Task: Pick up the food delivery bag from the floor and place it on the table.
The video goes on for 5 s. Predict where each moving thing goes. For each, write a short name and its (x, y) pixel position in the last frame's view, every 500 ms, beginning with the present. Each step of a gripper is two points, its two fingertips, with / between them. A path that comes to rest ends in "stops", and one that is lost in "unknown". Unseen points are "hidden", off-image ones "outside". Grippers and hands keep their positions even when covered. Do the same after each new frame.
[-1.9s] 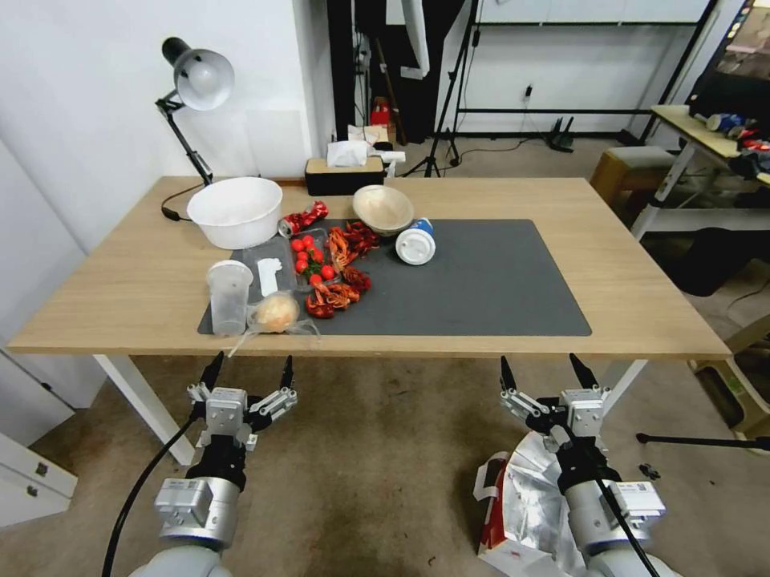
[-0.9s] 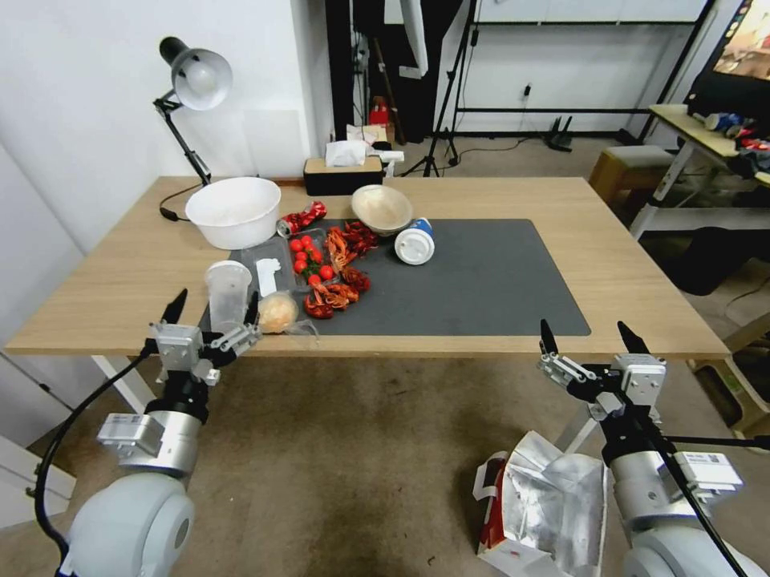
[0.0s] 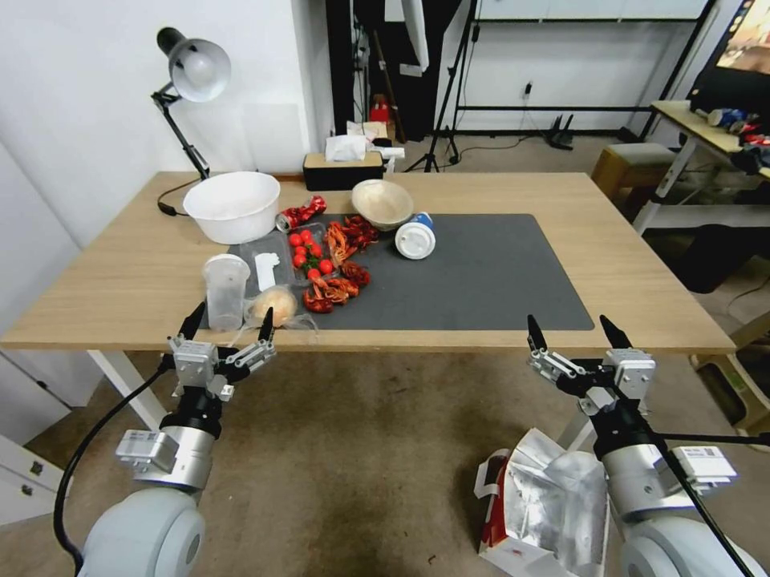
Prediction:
red and white delivery bag: (543, 512) (546, 510) (548, 508) (551, 506) (553, 504) (556, 501) (558, 499) (563, 496) (567, 493) (570, 490) (574, 488)
robot's left gripper: (207, 303)/(272, 308) (214, 310)/(279, 316) (215, 312)/(281, 319) (221, 315)/(286, 322) (222, 318)/(286, 325) stops

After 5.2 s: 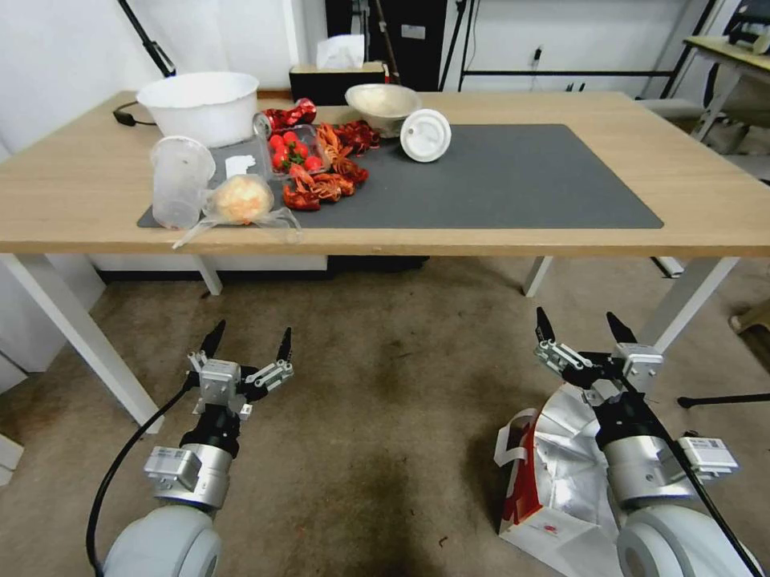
red and white delivery bag: (575, 487) (580, 484) (585, 482) (588, 480) (593, 476) (598, 472) (603, 470) stops
robot's right gripper: (609, 314)/(541, 310) (612, 314)/(544, 309) (610, 312)/(543, 307) (609, 314)/(542, 308) (609, 315)/(543, 310) (612, 315)/(544, 310) (613, 314)/(546, 310) (645, 321)/(573, 321) (736, 355)/(654, 351) outside/(693, 369) (761, 399)/(685, 387)

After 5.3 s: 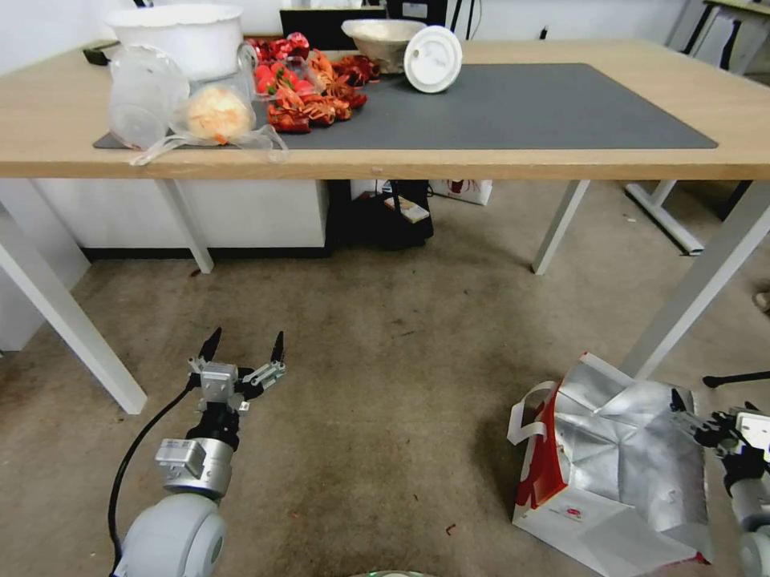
red and white delivery bag: (606, 470) (606, 470) (607, 469) (607, 468) (615, 457) (605, 444) (550, 411) (534, 417) (523, 427) (526, 441) (529, 450)
robot's left gripper: (223, 328)/(283, 332) (222, 329)/(282, 333) (222, 329)/(282, 332) (222, 329)/(282, 332) (227, 330)/(286, 335) (223, 327)/(282, 332) (220, 320)/(280, 326) (215, 316)/(276, 323) (213, 314)/(274, 321) stops
robot's right gripper: (743, 403)/(674, 390) (720, 411)/(665, 399) (697, 413)/(671, 407) (686, 410)/(685, 410) (675, 393)/(675, 393) (639, 337)/(639, 337) (582, 291)/(582, 291) (545, 271)/(544, 271) (535, 275)/(535, 275) (547, 295)/(547, 296) (549, 302)/(549, 302)

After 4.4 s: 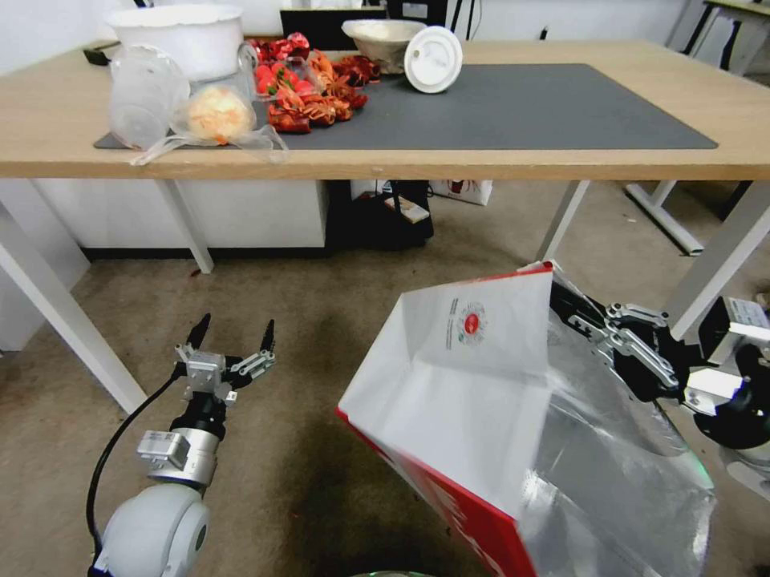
red and white delivery bag: (526, 439) (529, 448) (529, 456) (530, 462) (531, 466) (532, 469) (533, 471) (533, 472) (533, 471) (534, 474) (535, 478)
robot's left gripper: (212, 314)/(273, 320) (210, 314)/(272, 321) (210, 316)/(273, 324) (211, 317)/(274, 326) (204, 319)/(269, 326) (201, 323)/(267, 331) (198, 327)/(265, 335) stops
robot's right gripper: (545, 293)/(545, 293) (549, 301)/(549, 301) (546, 307)/(546, 307) (542, 315)/(542, 315) (545, 320)/(544, 320) (547, 320)/(547, 321) (549, 325)/(549, 326) (551, 322)/(551, 322) (553, 322)/(553, 322) (553, 325)/(553, 325) (553, 329)/(553, 330)

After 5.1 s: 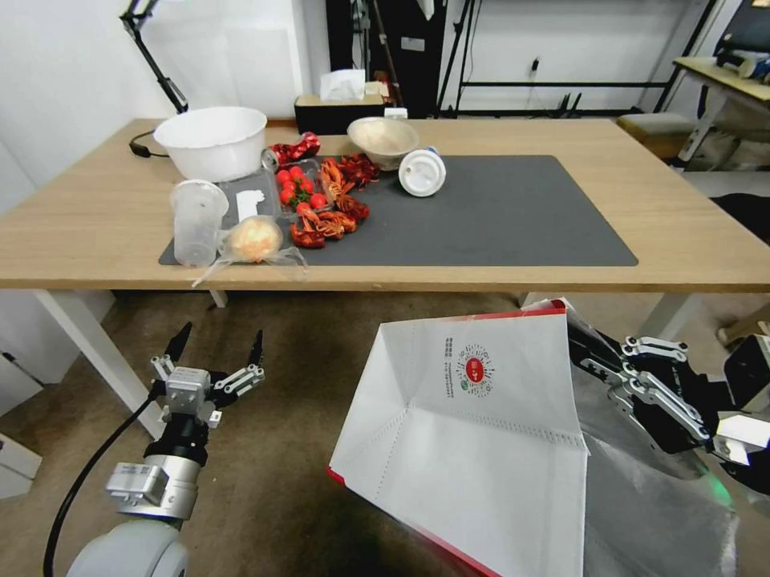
red and white delivery bag: (535, 478) (537, 482) (538, 485) (538, 488) (539, 491) (541, 494) (541, 495) (536, 481) (526, 413) (537, 315) (564, 248)
robot's left gripper: (193, 323)/(262, 331) (192, 322)/(261, 330) (197, 325)/(264, 332) (198, 325)/(266, 334) (201, 325)/(269, 334) (201, 325)/(269, 335) (203, 322)/(272, 331) (204, 322)/(272, 332) (205, 324)/(273, 334) (210, 326)/(277, 336) (215, 332)/(282, 342)
robot's right gripper: (552, 330)/(552, 330) (554, 333)/(554, 333) (555, 338)/(555, 338) (553, 338)/(553, 339) (554, 342)/(554, 342) (554, 345)/(554, 345) (553, 347)/(553, 347) (555, 341)/(555, 341) (570, 254)/(570, 254) (623, 133)/(623, 133) (693, 40)/(693, 40)

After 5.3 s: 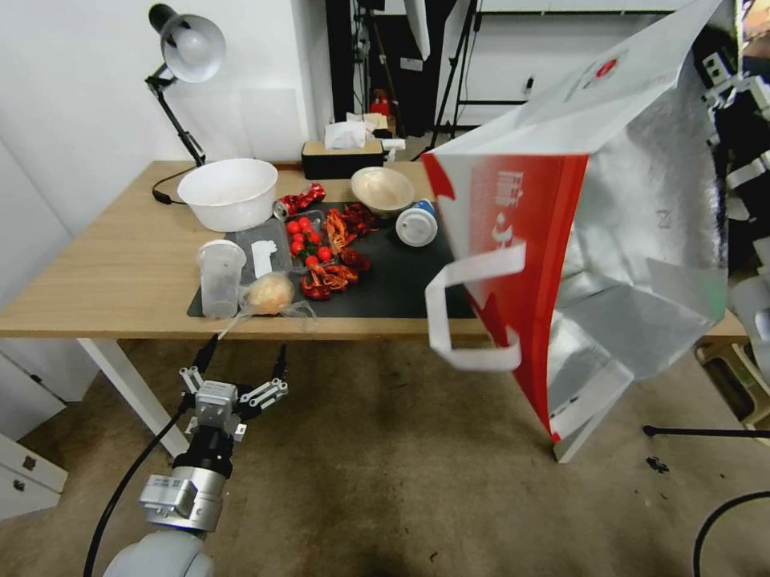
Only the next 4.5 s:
red and white delivery bag: (580, 207) (569, 194) (549, 186) (542, 182) (535, 179) (528, 180) (520, 182) stops
robot's right gripper: (709, 30)/(709, 29) (687, 57)/(687, 57) (656, 90)/(656, 90) (663, 104)/(656, 95) (683, 120)/(657, 92) (683, 129)/(651, 96) (685, 144)/(639, 123) (628, 243)/(566, 241) (594, 308)/(537, 306) (576, 338)/(519, 339)

